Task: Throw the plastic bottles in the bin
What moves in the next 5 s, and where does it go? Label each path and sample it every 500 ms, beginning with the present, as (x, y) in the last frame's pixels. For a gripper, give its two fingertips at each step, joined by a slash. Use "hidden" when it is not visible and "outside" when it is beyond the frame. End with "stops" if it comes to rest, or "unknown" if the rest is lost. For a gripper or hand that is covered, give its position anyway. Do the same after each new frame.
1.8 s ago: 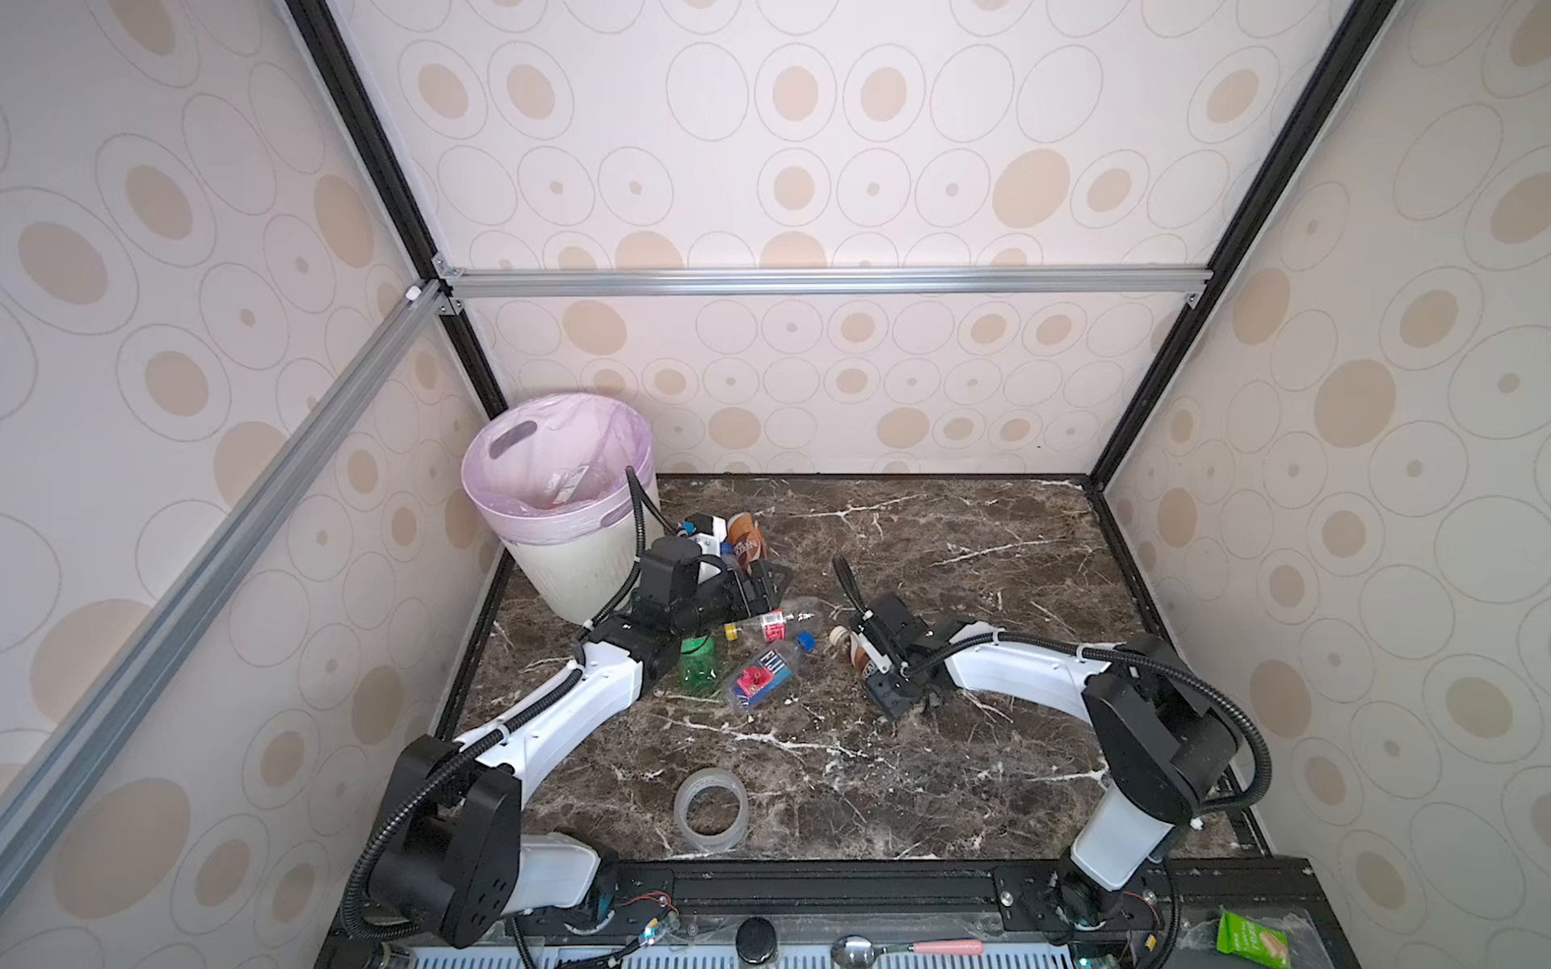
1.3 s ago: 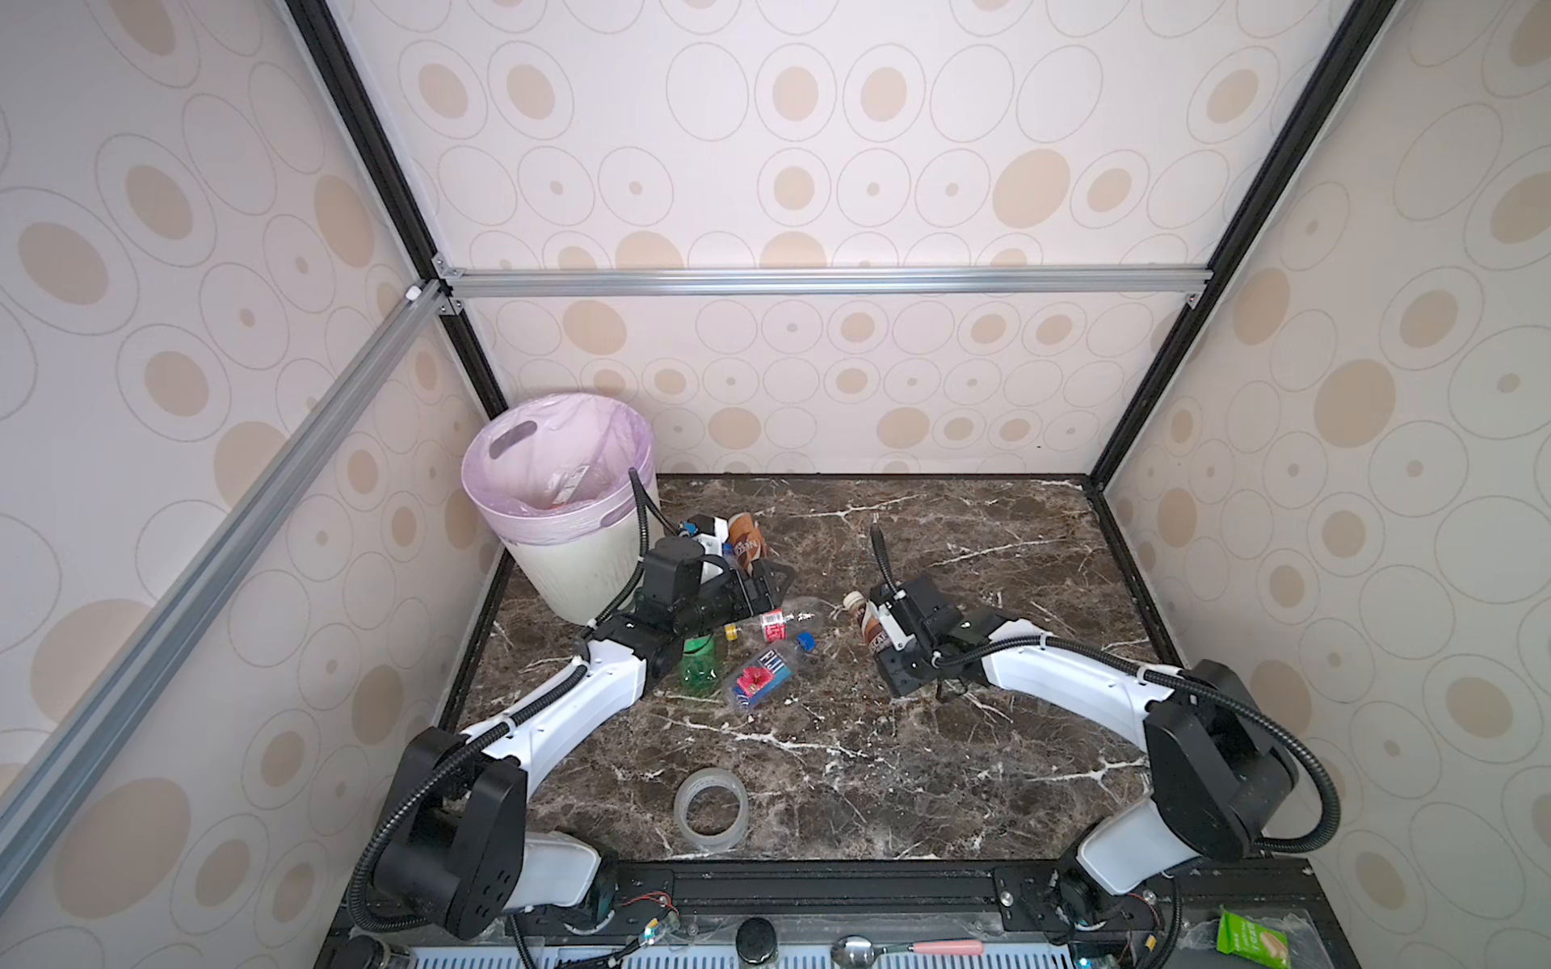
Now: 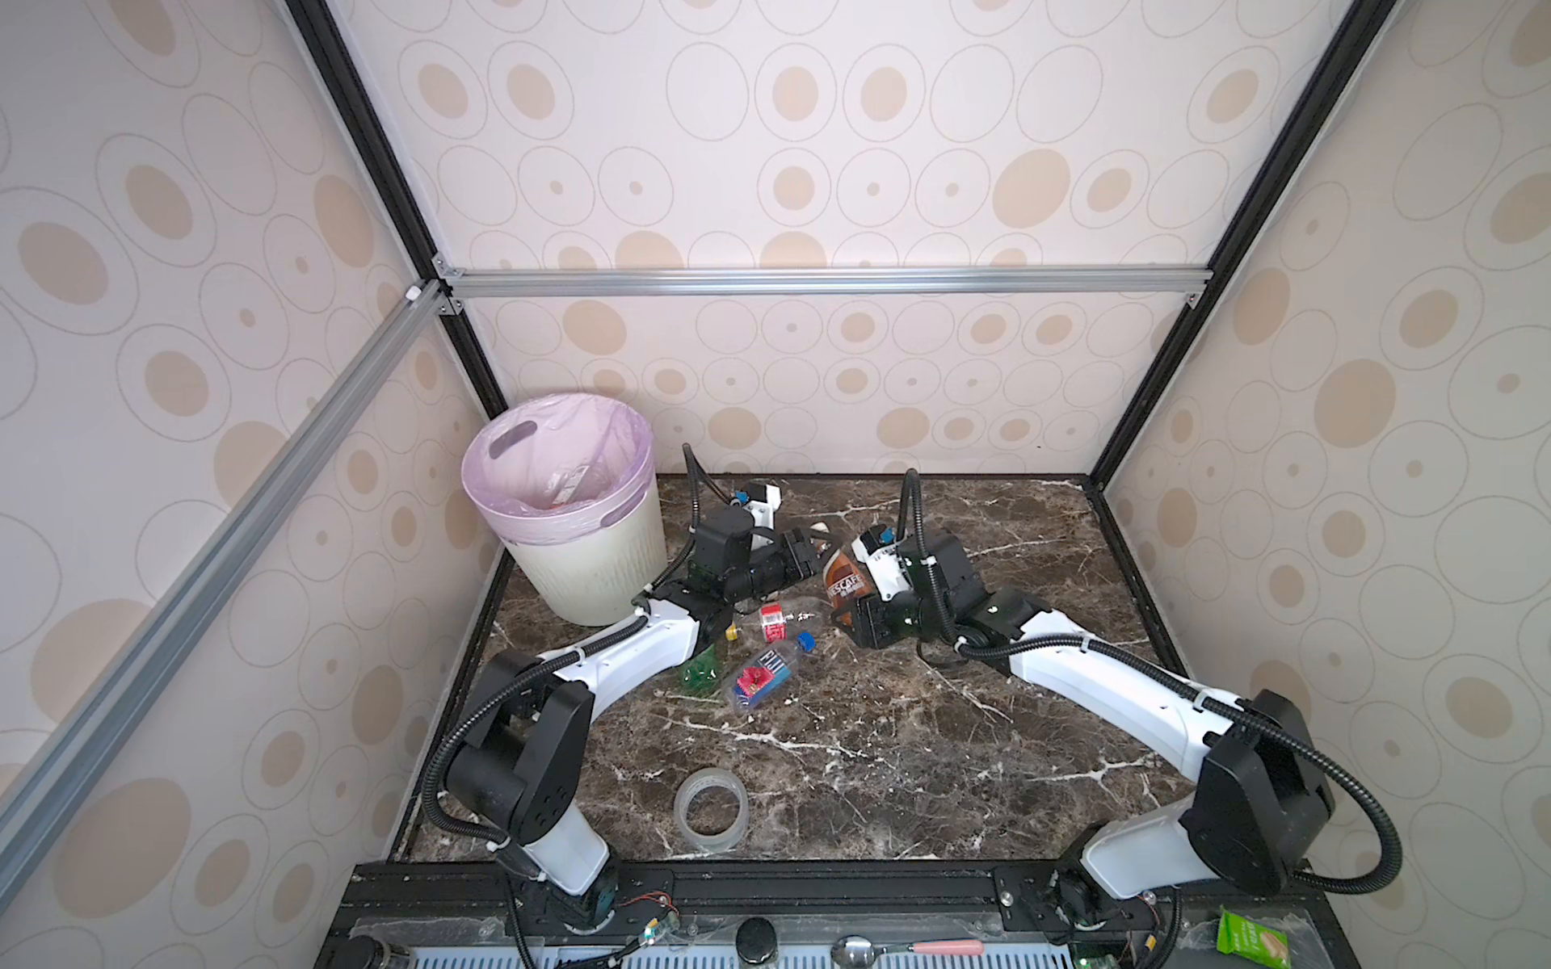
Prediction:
brown coffee bottle with white lettering: (843, 574) (829, 552) (815, 529) (782, 477) (744, 419) hidden hidden hidden hidden hidden hidden
robot's left gripper: (822, 554)/(841, 542) (830, 540)/(842, 532) (825, 502)/(839, 495) (764, 432)/(781, 426) (673, 325)/(699, 324) (560, 293)/(594, 292) (529, 368)/(603, 364) (602, 350)/(683, 345) (705, 509)/(768, 517) (724, 621)/(782, 632) (728, 662)/(784, 675)
robot's right gripper: (835, 616)/(861, 605) (829, 613)/(857, 602) (821, 593)/(863, 575) (826, 540)/(877, 519) (803, 482)/(849, 451) (791, 459)/(835, 421) (792, 473)/(837, 436) (801, 484)/(849, 454) (849, 543)/(899, 524) (864, 617)/(912, 600) (865, 635)/(913, 623)

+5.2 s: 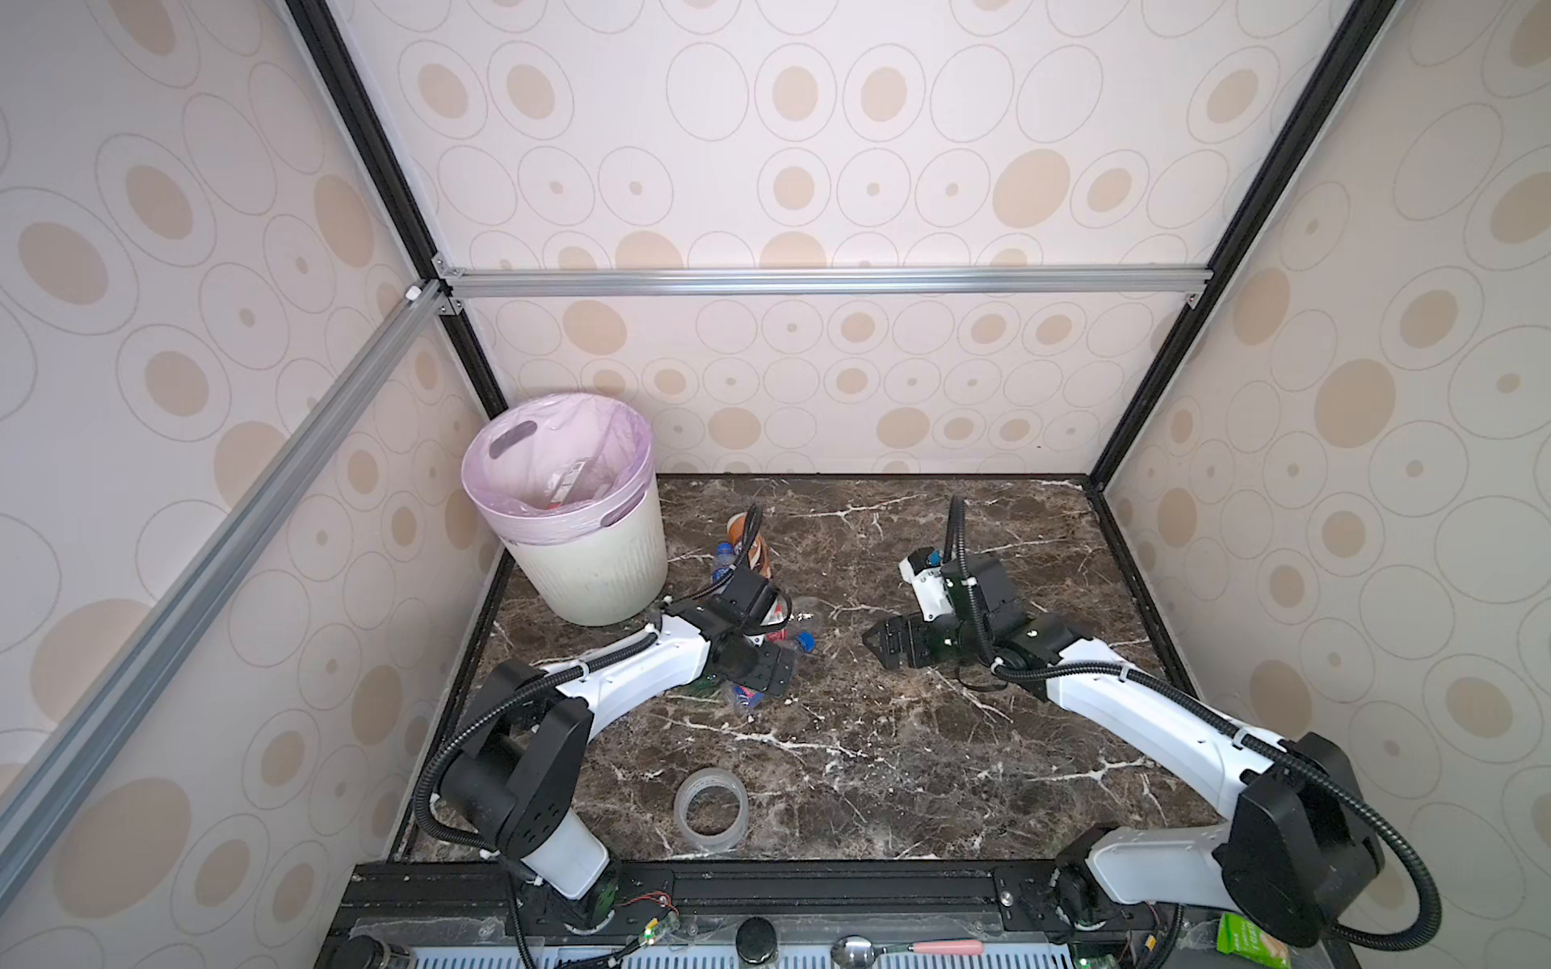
square water bottle with pink flower label: (768, 671) (775, 673) (809, 673) (838, 629) (860, 599) (867, 596) (871, 596) (876, 595) (881, 590) (860, 557) (818, 502)
robot's left gripper: (732, 665)/(787, 678) (759, 681)/(796, 692) (798, 687)/(824, 697) (833, 640)/(858, 648) (855, 613)/(880, 621) (860, 612)/(886, 620) (859, 610)/(891, 621) (853, 605)/(899, 620) (854, 601)/(897, 613) (866, 602)/(891, 610) (815, 551)/(842, 557)
robot's right gripper: (865, 638)/(913, 627) (873, 636)/(922, 628) (895, 630)/(946, 631) (909, 608)/(952, 621) (896, 556)/(928, 570) (883, 547)/(901, 559) (883, 546)/(891, 553) (886, 545)/(895, 551) (893, 534)/(901, 541) (892, 532)/(902, 541) (903, 507)/(935, 529)

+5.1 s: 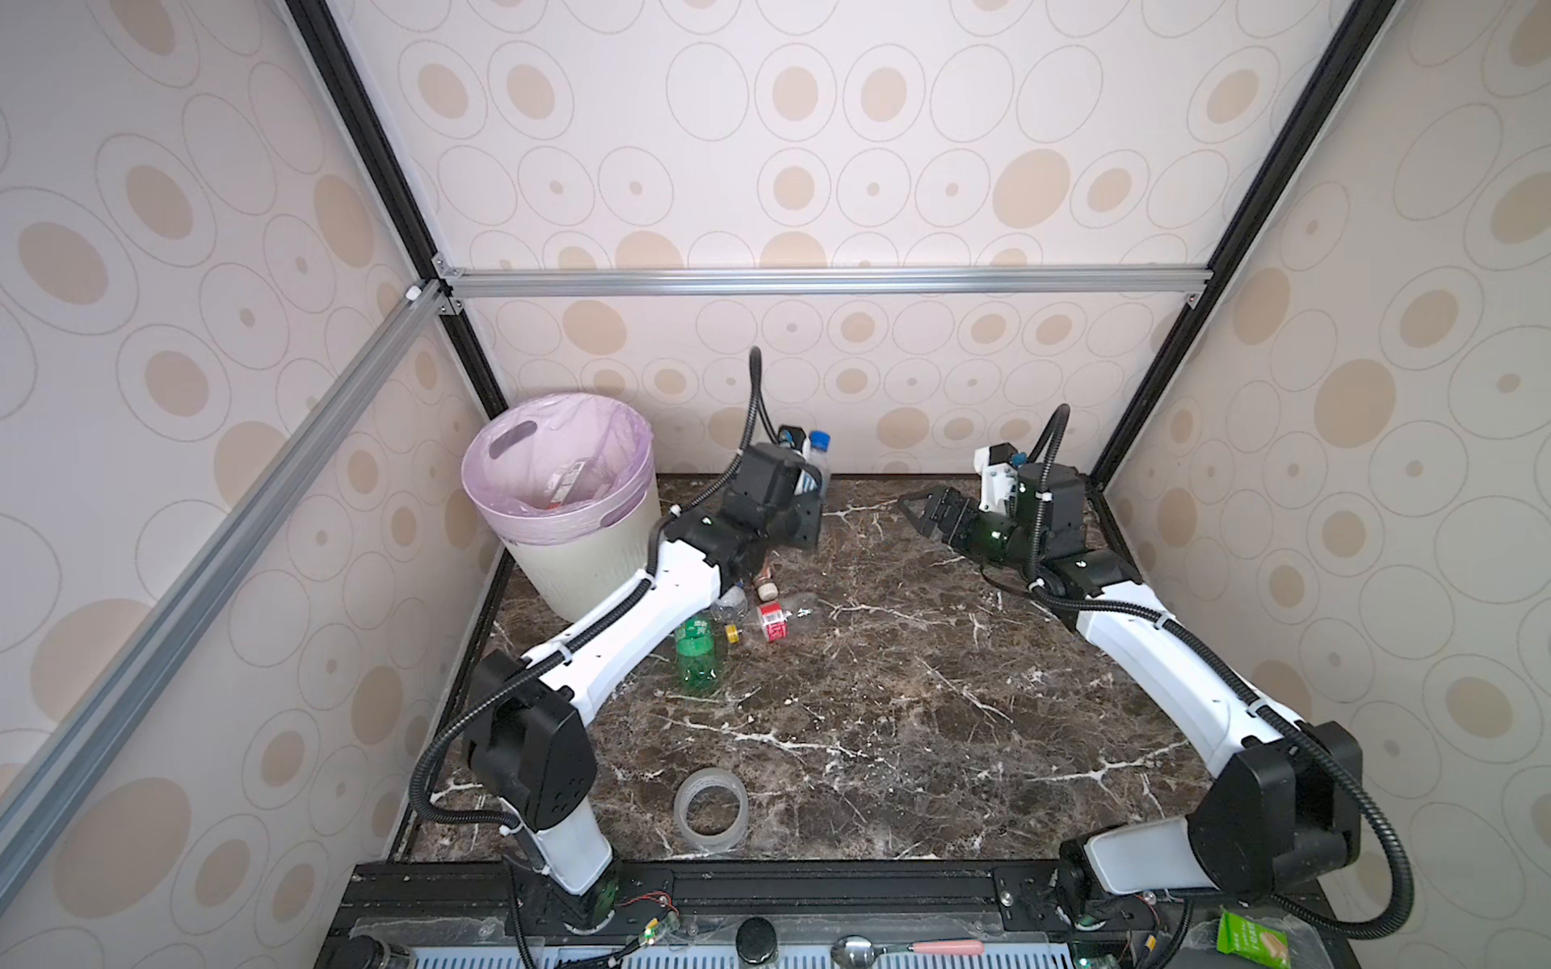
square water bottle with pink flower label: (807, 487) (679, 406) (550, 325) (556, 390) (561, 455) (565, 494) stops
clear bottle with red label and yellow cap: (775, 623) (775, 623) (775, 623) (775, 623) (775, 623) (775, 623) (775, 623) (781, 628) (802, 633) (818, 613) (797, 552)
robot's left gripper: (787, 504)/(817, 508) (628, 344)/(671, 343) (527, 351)/(575, 346) (555, 419)/(628, 408) (682, 444)/(750, 450) (757, 554)/(811, 575) (772, 599)/(818, 624) (769, 618)/(810, 642) (793, 630)/(820, 647) (817, 618)/(844, 633) (806, 552)/(835, 564)
robot's right gripper: (899, 502)/(935, 521) (812, 505)/(853, 479) (782, 489)/(823, 456) (777, 498)/(819, 468) (848, 500)/(893, 491) (904, 532)/(949, 533) (902, 551)/(946, 552) (900, 559)/(942, 561) (905, 558)/(948, 561) (905, 566)/(945, 570) (896, 563)/(932, 563)

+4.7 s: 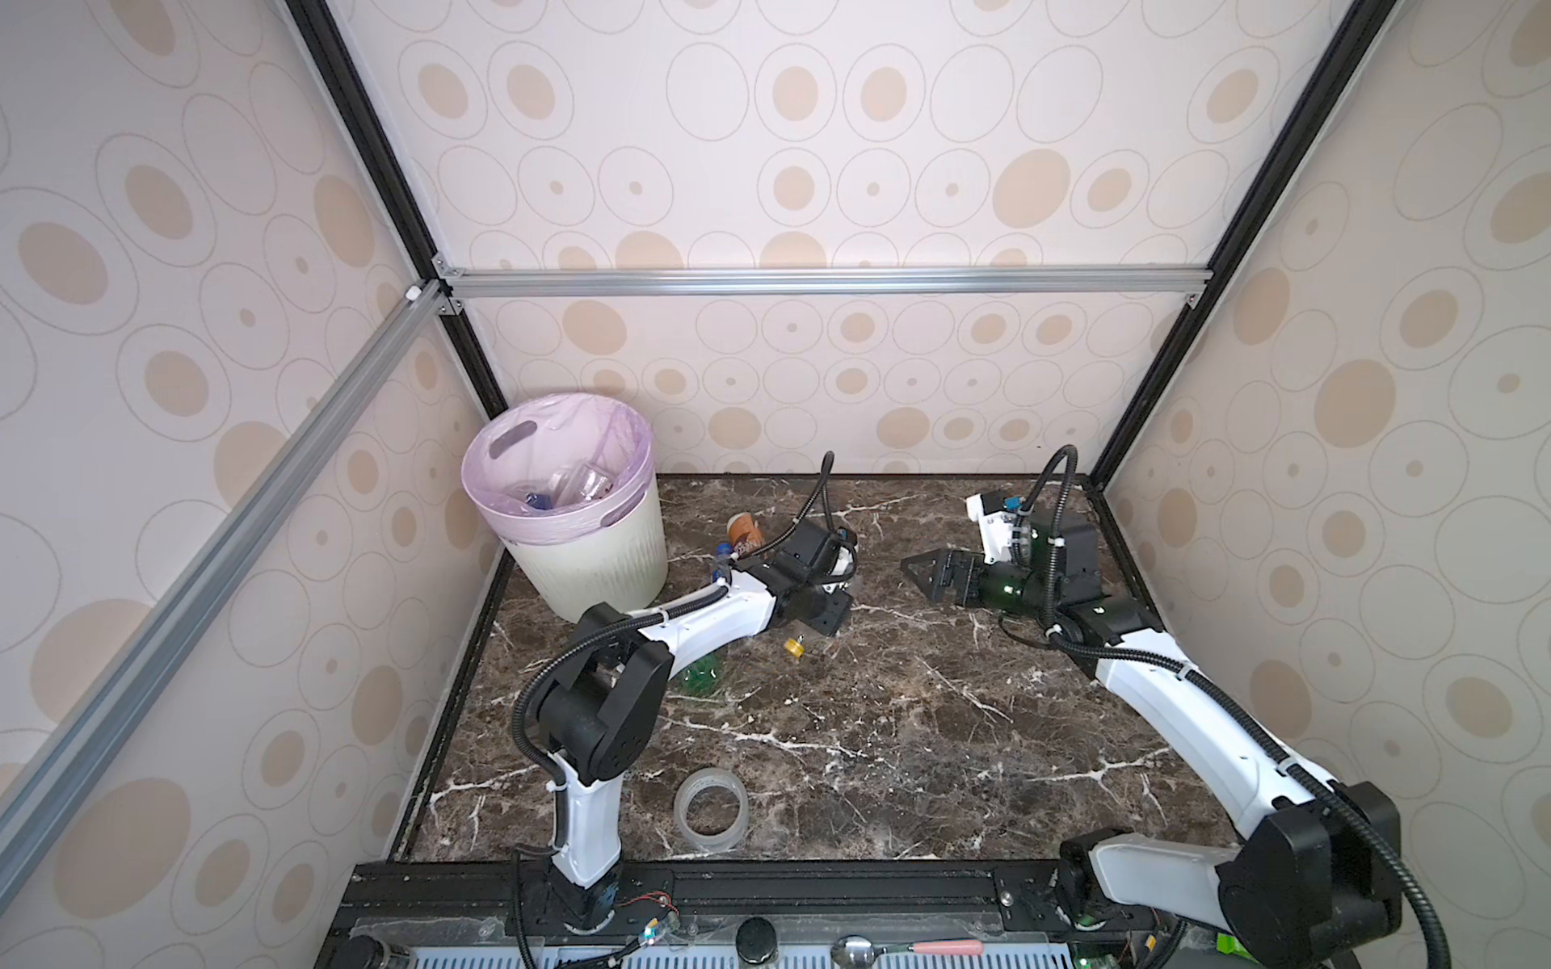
clear bottle with red label and yellow cap: (822, 598) (780, 521) (707, 426) (608, 322) (580, 433) hidden hidden (562, 487) stops
robot's left gripper: (819, 598)/(847, 613) (775, 513)/(806, 523) (691, 412)/(732, 419) (568, 305)/(629, 309) (510, 390)/(588, 382) (562, 329)/(650, 328) (670, 457)/(738, 461) (668, 586)/(730, 576) (672, 635)/(730, 622) (681, 650)/(730, 638) (695, 661)/(733, 654)
robot's right gripper: (904, 564)/(942, 566) (877, 554)/(914, 548) (824, 509)/(863, 484) (818, 480)/(858, 452) (811, 486)/(851, 460) (810, 499)/(850, 475) (829, 527)/(872, 513) (831, 570)/(874, 561) (813, 611)/(855, 599) stops

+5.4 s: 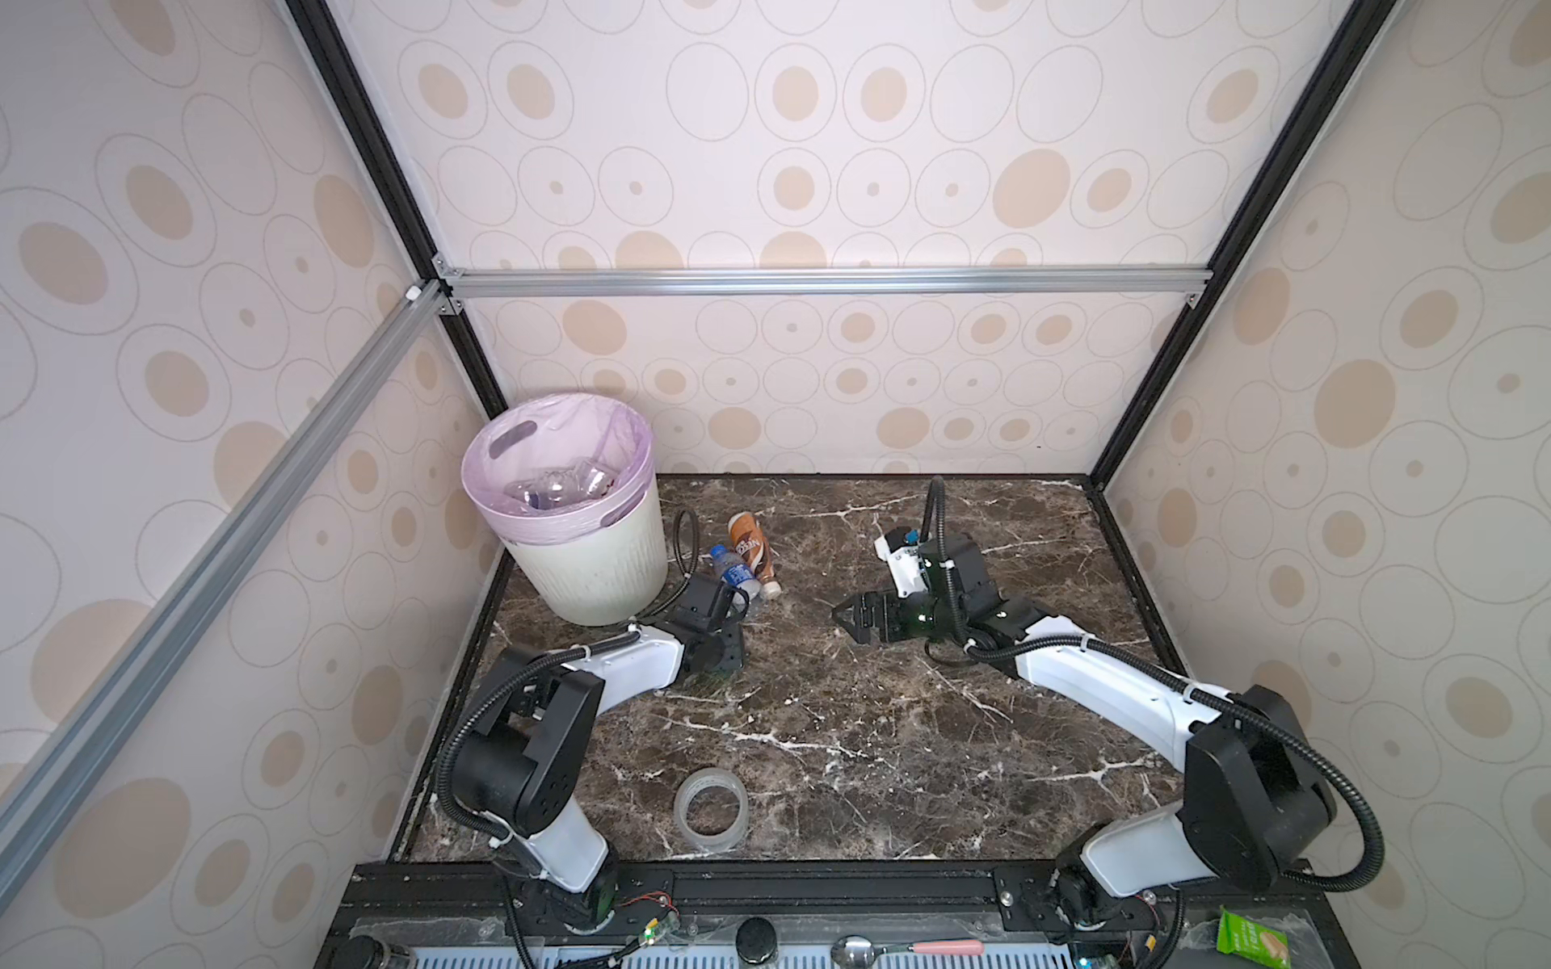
green soda bottle: (715, 642) (746, 625) (759, 620) (763, 618) (763, 618) (763, 622) (766, 586) (716, 460) (599, 313) (523, 334) (582, 437)
small water bottle with blue label: (737, 577) (768, 564) stops
brown coffee bottle with swirl label: (754, 550) (785, 540) (817, 533) (844, 534) (868, 542) (879, 545) (875, 543) (863, 541) (853, 538) (843, 538) (837, 538)
robot's left gripper: (708, 654)/(741, 648) (739, 639)/(770, 635) (748, 636)/(779, 633) (752, 634)/(783, 631) (752, 634)/(783, 632) (751, 643)/(783, 641) (751, 615)/(784, 616) (713, 489)/(751, 489) (584, 353)/(631, 346) (495, 346)/(548, 333) (532, 360)/(610, 341)
robot's right gripper: (834, 614)/(878, 606) (844, 615)/(888, 608) (858, 606)/(902, 604) (865, 606)/(910, 608) (870, 604)/(915, 608) (871, 604)/(915, 610) (867, 598)/(910, 604) (820, 529)/(864, 517) (791, 471)/(835, 438) stops

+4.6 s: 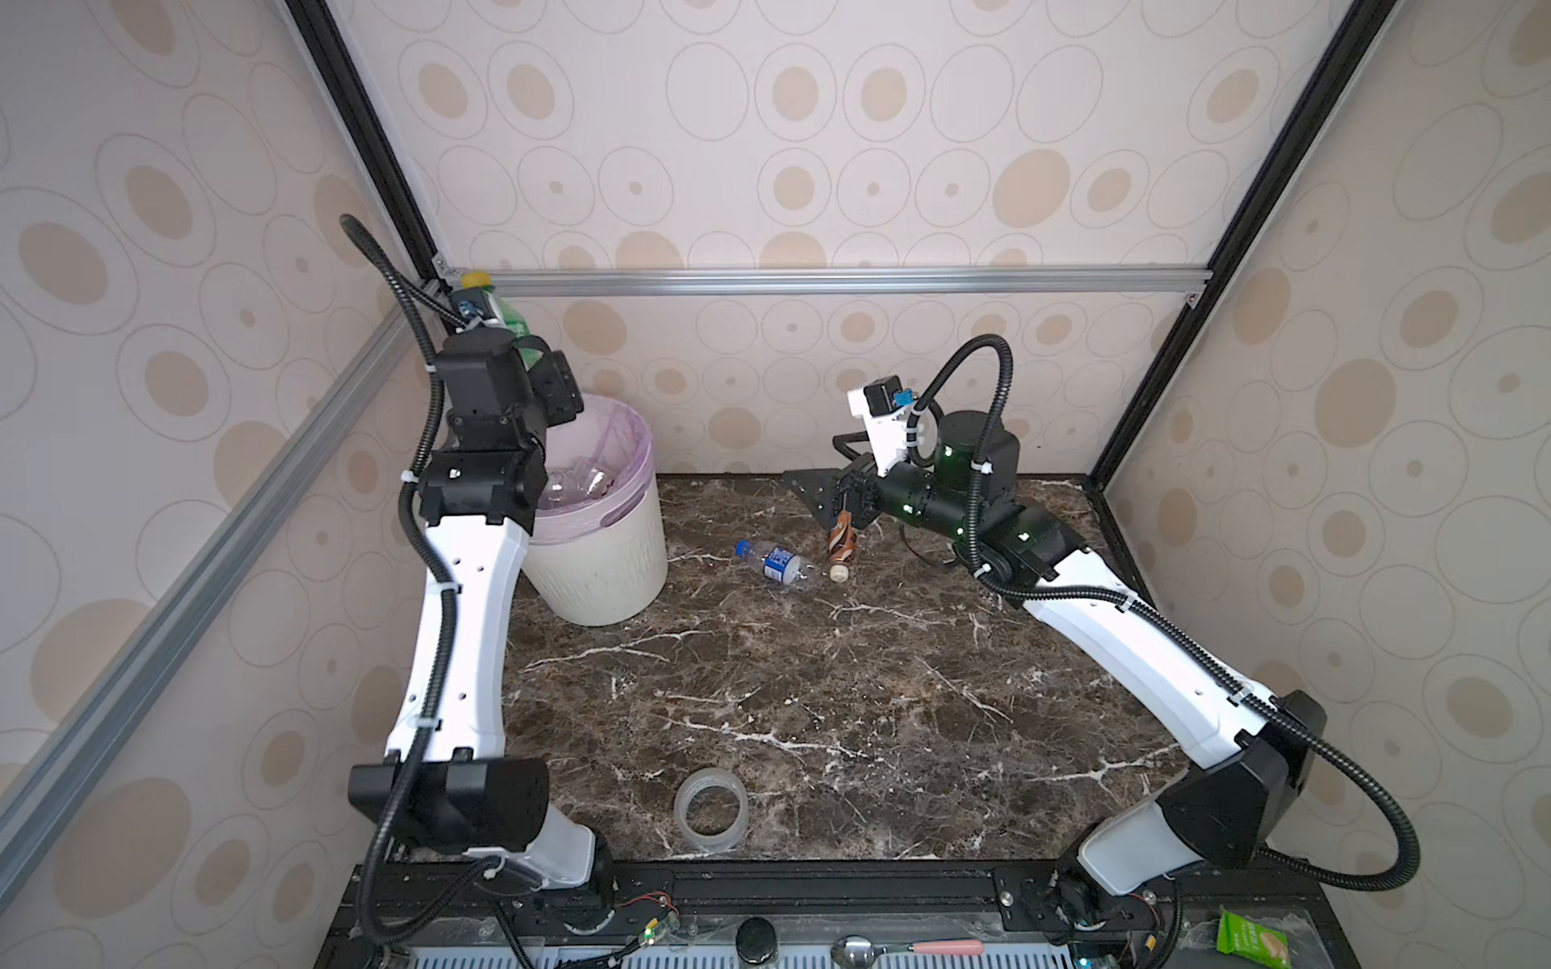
green soda bottle: (511, 346) (600, 460) stops
brown coffee bottle with swirl label: (841, 538) (836, 538) (836, 538) (836, 538) (837, 538) (840, 538) (849, 540) (909, 567) (896, 542) (819, 531) (790, 535)
robot's left gripper: (498, 377)/(559, 360) (523, 349)/(604, 330) (686, 446)/(750, 439) (779, 517)/(837, 518) (788, 537)/(843, 535) (786, 537)/(839, 534) (777, 540)/(830, 535) (778, 547)/(827, 536) (791, 537)/(838, 525) (776, 536)/(812, 519) (781, 534)/(805, 519)
robot's right gripper: (786, 476)/(831, 443) (787, 478)/(832, 448) (810, 487)/(860, 476) (833, 542)/(881, 544) (825, 561)/(866, 566) (820, 563)/(850, 567) (833, 566)/(850, 568) (909, 608)/(926, 612) (884, 584)/(902, 585) (817, 576)/(835, 574) (792, 583)/(809, 580)

